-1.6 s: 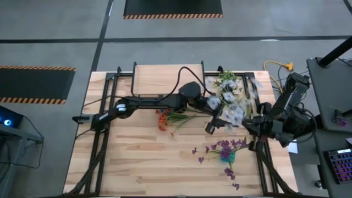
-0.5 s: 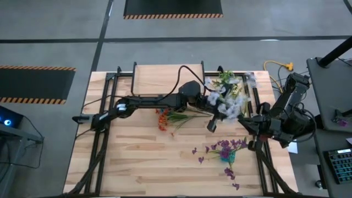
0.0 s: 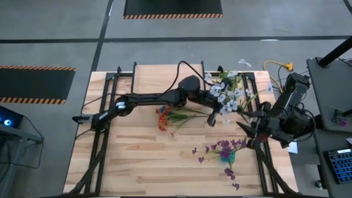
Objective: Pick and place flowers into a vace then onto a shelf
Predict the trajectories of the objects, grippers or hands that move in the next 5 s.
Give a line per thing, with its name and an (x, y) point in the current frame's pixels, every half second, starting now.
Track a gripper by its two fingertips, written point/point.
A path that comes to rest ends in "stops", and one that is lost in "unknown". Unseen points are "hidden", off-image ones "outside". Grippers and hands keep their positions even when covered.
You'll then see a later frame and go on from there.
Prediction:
pale blue-white flower bunch: (233, 97) (234, 98) (235, 98) (235, 98) (235, 98) (232, 95) (229, 88) (229, 88) (229, 91) (229, 93) (238, 91)
robot's left gripper: (243, 108)/(243, 108) (241, 104)/(241, 105) (238, 111)/(238, 111) (237, 111)/(237, 111) (238, 111)/(238, 111) (233, 108)/(233, 108) (230, 100)/(230, 100) (230, 98)/(230, 98) (231, 99)/(231, 99) (231, 98)/(231, 99) (225, 88)/(223, 97)
robot's right gripper: (236, 121)/(239, 112) (237, 119)/(242, 108) (237, 119)/(242, 109) (236, 117)/(241, 107) (233, 120)/(238, 110) (233, 122)/(238, 111) (238, 117)/(238, 105) (227, 109)/(229, 98) (222, 107)/(224, 98) (224, 100)/(225, 99) (228, 95)/(228, 95)

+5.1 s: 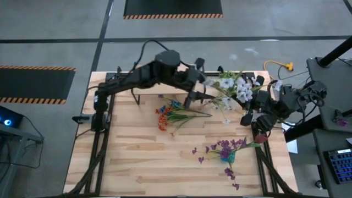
pale blue-white flower bunch: (240, 91) (251, 106) (262, 121) (271, 134) (266, 142) (279, 146) (261, 147) (260, 150) (259, 153) (253, 161) (245, 169)
robot's left gripper: (219, 87)/(217, 96) (199, 88)/(198, 96) (199, 85)/(199, 94) (199, 83)/(199, 92) (198, 82)/(199, 90) (197, 82)/(197, 90) (197, 81)/(197, 89) (197, 80)/(197, 88) (197, 80)/(197, 88) (197, 80)/(197, 88) (199, 82)/(199, 90)
robot's right gripper: (229, 94)/(229, 94) (233, 109)/(233, 109) (244, 129)/(244, 129) (251, 145)/(251, 145) (249, 145)/(249, 145) (260, 151)/(260, 151) (247, 152)/(247, 152) (240, 150)/(240, 150) (241, 152)/(241, 152) (239, 166)/(239, 166) (232, 166)/(232, 166)

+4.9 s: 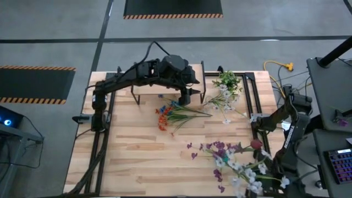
pale blue-white flower bunch: (246, 170) (242, 164) (238, 159) (236, 156) (237, 157) (238, 157) (237, 156) stops
dark red tulip: (245, 149) (244, 147) (243, 146) (244, 147) (245, 146) (246, 140) (243, 139) (239, 142) (242, 143) (240, 143) (231, 139)
robot's left gripper: (199, 83)/(199, 90) (197, 80)/(198, 88) (197, 80)/(198, 88) (197, 80)/(197, 88) (196, 81)/(197, 89) (196, 81)/(197, 89) (195, 81)/(196, 89) (195, 81)/(196, 89) (193, 79)/(194, 87) (189, 70)/(191, 78) (177, 63)/(179, 72)
robot's right gripper: (233, 168)/(233, 168) (230, 162)/(230, 162) (228, 158)/(228, 157) (227, 155)/(227, 155) (229, 162)/(230, 155) (238, 160)/(238, 148) (237, 167)/(236, 152) (238, 169)/(235, 156) (241, 160)/(240, 150) (245, 151)/(246, 142) (246, 145)/(247, 135)

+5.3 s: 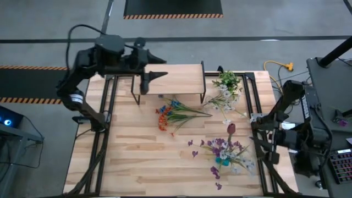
robot's left gripper: (167, 62)/(168, 71) (139, 68)/(141, 77) (119, 86)/(121, 93) (118, 89)/(120, 97) (131, 97)/(133, 104) (134, 99)/(136, 105) stops
robot's right gripper: (249, 136)/(251, 126) (241, 115)/(245, 106) (243, 105)/(248, 96) (224, 105)/(227, 94) (210, 92)/(212, 82) (196, 96)/(196, 86) (186, 108)/(184, 100) (180, 118)/(178, 110) (179, 124)/(178, 117) (183, 126)/(183, 120) (185, 124)/(185, 118)

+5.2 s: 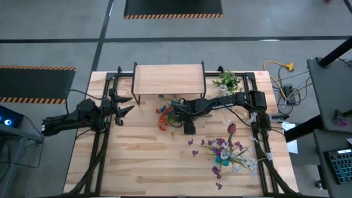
orange flower bunch: (174, 118) (173, 118) (171, 118) (168, 119) (165, 118) (161, 114) (161, 104) (166, 84) (180, 78) (188, 78) (188, 78)
blue flower bunch: (178, 109) (178, 109) (177, 110) (175, 111) (174, 112) (173, 113) stops
robot's right gripper: (185, 123)/(185, 117) (186, 123)/(186, 117) (187, 121)/(187, 119) (186, 120)/(186, 120) (179, 121)/(179, 121) (177, 113)/(177, 113) (178, 106)/(178, 106) (177, 89)/(177, 89) (191, 83)/(191, 83) (197, 87)/(197, 87) (199, 82)/(199, 82)

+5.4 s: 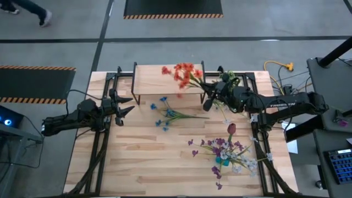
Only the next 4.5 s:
orange flower bunch: (189, 78) (188, 83) (190, 85) (193, 85) (194, 87) (196, 86) (206, 91) (206, 91) (204, 96) (207, 95)
robot's right gripper: (200, 84)/(200, 84) (198, 88)/(198, 87) (200, 90)/(200, 90) (201, 90)/(201, 90) (202, 92)/(202, 92) (203, 92)/(203, 92) (203, 93)/(207, 88) (206, 86)/(211, 79) (206, 85)/(210, 78) (208, 89)/(213, 82)

